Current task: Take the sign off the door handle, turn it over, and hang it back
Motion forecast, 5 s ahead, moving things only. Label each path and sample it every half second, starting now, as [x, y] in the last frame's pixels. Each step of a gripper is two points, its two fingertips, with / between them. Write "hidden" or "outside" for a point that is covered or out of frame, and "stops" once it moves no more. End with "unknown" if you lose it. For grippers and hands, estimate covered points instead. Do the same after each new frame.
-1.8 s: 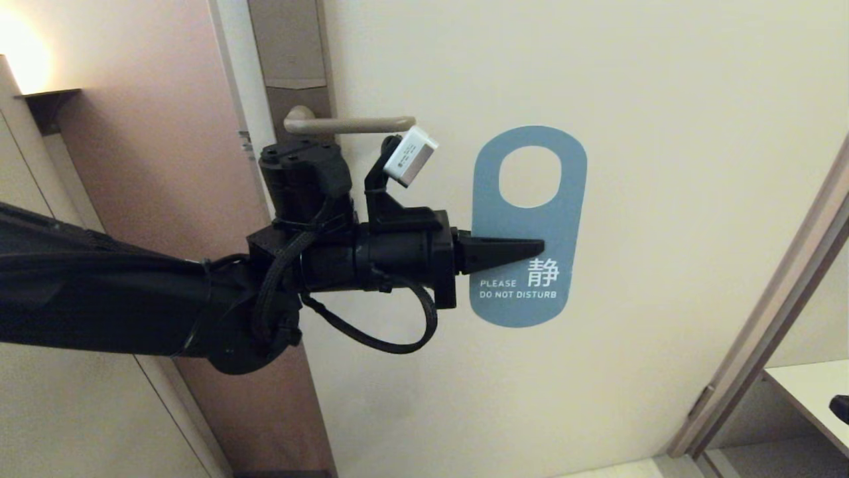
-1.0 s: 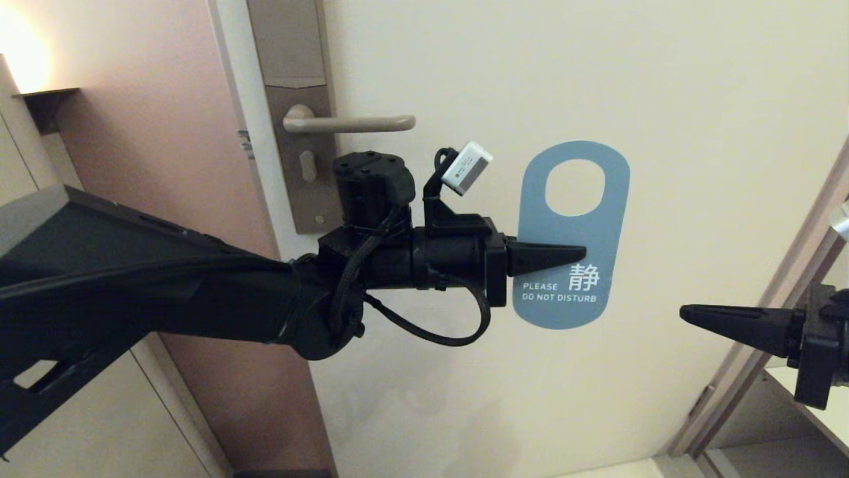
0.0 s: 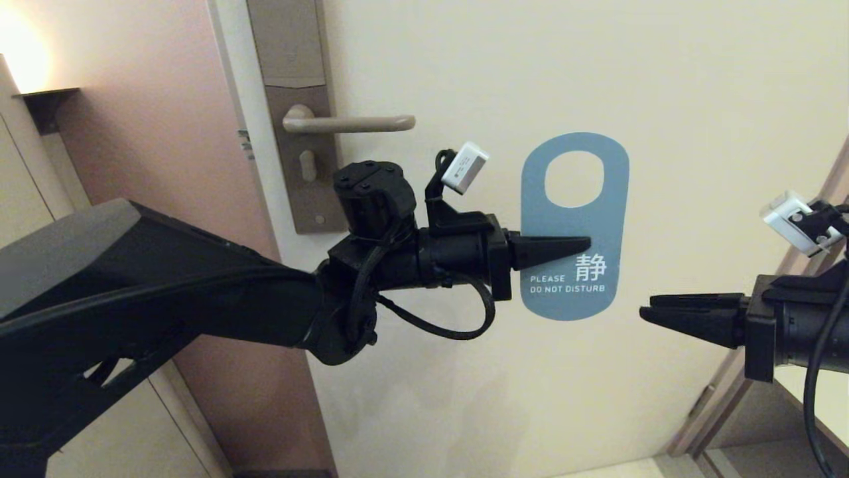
blue and white door hanger sign: [573, 226] [582, 233] [586, 234] [586, 220] [595, 218] [612, 231] [616, 232] [611, 235] [606, 234] [603, 242] [604, 245]
robot's left gripper: [583, 247]/[584, 248] [587, 252]/[588, 253] [598, 258]/[599, 259] [599, 238]/[601, 239] [610, 246]/[611, 247] [628, 256]/[629, 257] [630, 257]/[632, 258] [626, 257]/[627, 258] [621, 256]/[622, 257] [616, 261]/[617, 262] [616, 263]/[617, 264]
robot's right gripper: [642, 306]/[651, 296] [635, 316]/[659, 290] [616, 296]/[644, 265] [587, 285]/[614, 254] [583, 297]/[608, 261] [594, 322]/[611, 274] [596, 322]/[611, 272] [586, 323]/[602, 272] [584, 319]/[598, 277] [587, 299]/[588, 297] [587, 301]/[588, 299]

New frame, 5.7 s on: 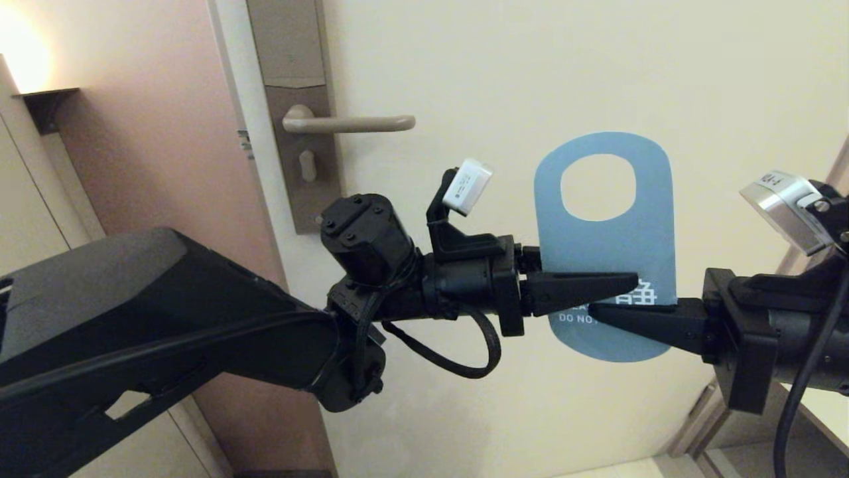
blue and white door hanger sign: [606, 247] [617, 262] [633, 271] [654, 276] [679, 296] [703, 315] [723, 323] [736, 322] [740, 306] [740, 279] [733, 243]
robot's left gripper: [604, 261]/[631, 286] [564, 264]/[595, 299] [519, 280]/[546, 325] [462, 302]/[474, 349] [365, 340]/[365, 342] [282, 364]/[283, 365] [171, 354]/[172, 355] [103, 424]/[105, 424] outside outside outside
robot's right gripper: [591, 304]/[591, 302] [601, 319]/[601, 317] [616, 328]/[616, 327] [630, 323]/[630, 322] [653, 349]/[654, 348] [676, 358]/[677, 357] [691, 371]/[692, 370] [702, 365]/[703, 364] [713, 354]/[715, 353] [710, 318]/[711, 317] [696, 293]/[697, 292]

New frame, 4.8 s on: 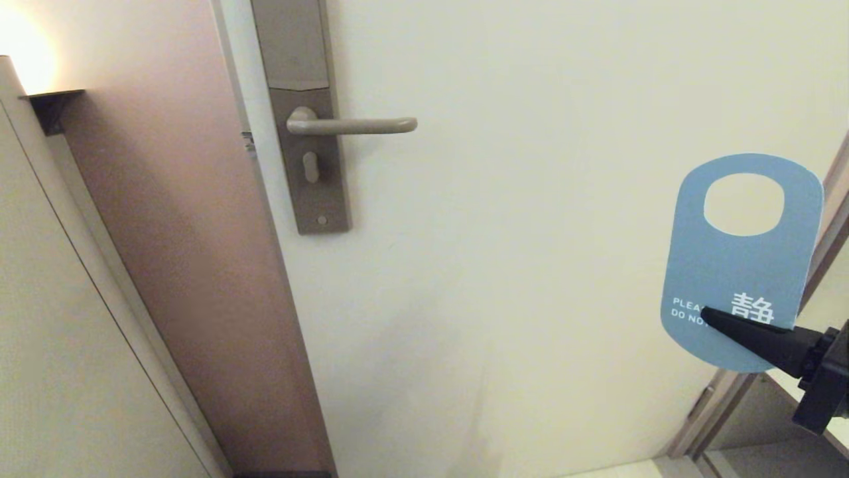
blue and white door hanger sign: [740, 263] [714, 207] [658, 163] [594, 158] [552, 158] [514, 160] [476, 162] [450, 164] stops
robot's right gripper: [703, 308]/[705, 308] [676, 256]/[678, 255] [623, 213]/[624, 212] [565, 206]/[566, 205] [531, 204]/[532, 204] [494, 191]/[496, 190] [454, 199]/[455, 198] [442, 203]/[443, 202] [441, 204]/[442, 204] [437, 203]/[439, 203] [446, 204]/[447, 204]

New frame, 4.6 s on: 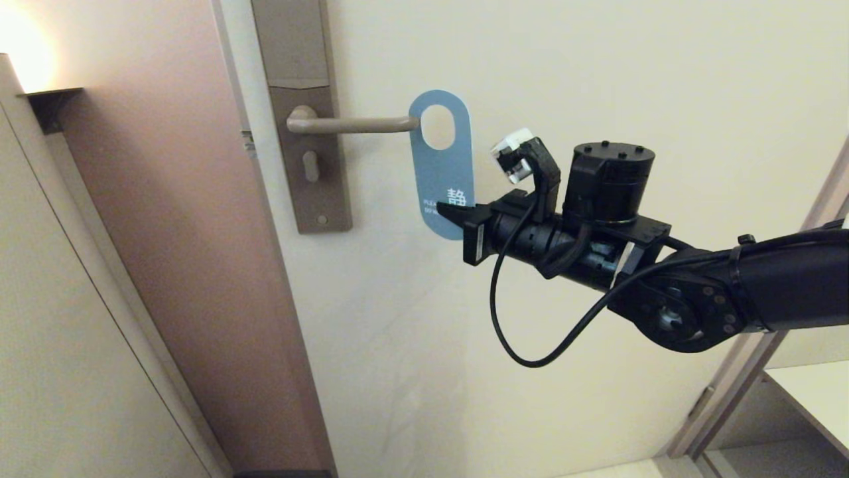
blue and white door hanger sign: [443, 165] [446, 167] [427, 157] [414, 164] [402, 170] [395, 174] [388, 177] stops
robot's right gripper: [440, 202]/[441, 202] [442, 204]/[444, 203] [424, 195]/[425, 194] [409, 199]/[410, 198] [399, 214]/[401, 213] [388, 219]/[390, 218] [368, 231]/[391, 217] [351, 250]/[401, 219] [354, 241]/[415, 204] [380, 227]/[442, 190] [404, 220]/[444, 196]

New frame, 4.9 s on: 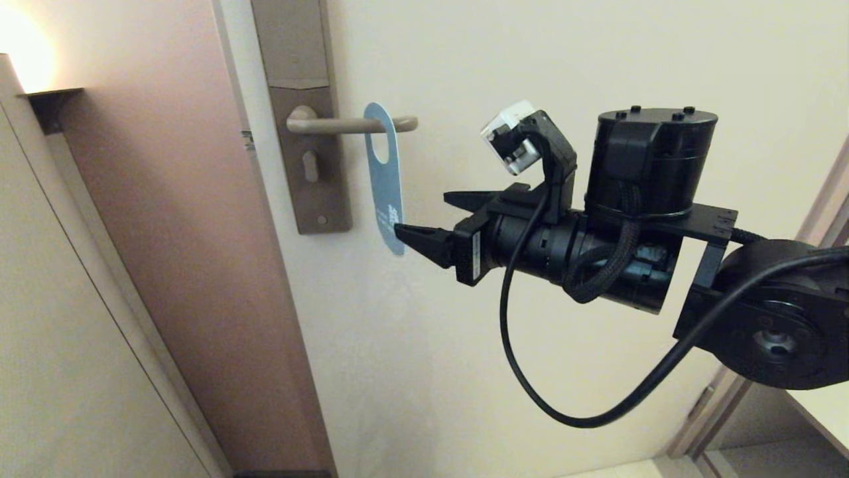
blue and white door hanger sign: [385, 179] [385, 179] [381, 180] [380, 181] [360, 181] [352, 181] stops
robot's right gripper: [395, 222]/[447, 192] [424, 208]/[425, 207] [404, 178]/[405, 178] [388, 173]/[390, 172] [362, 162]/[363, 161] [332, 168]/[333, 167] [292, 166]/[294, 165] [283, 148]/[285, 147] [339, 189]/[340, 188] [384, 185]/[385, 185] [368, 192]/[369, 191]

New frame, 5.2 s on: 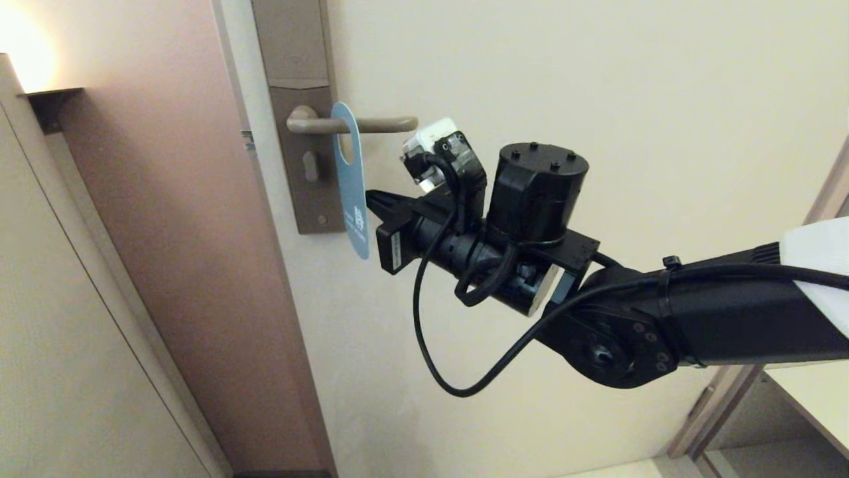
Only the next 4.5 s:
blue and white door hanger sign: [350, 181] [348, 181] [349, 181] [340, 181] [327, 181] [314, 182] stops
robot's right gripper: [366, 191]/[367, 190] [348, 179]/[349, 179] [323, 192]/[325, 191] [320, 196]/[321, 195] [322, 176]/[324, 176] [328, 188]/[329, 188] [329, 196]/[330, 196] [329, 187]/[330, 186] [291, 197]/[293, 196] [277, 194]/[279, 193]

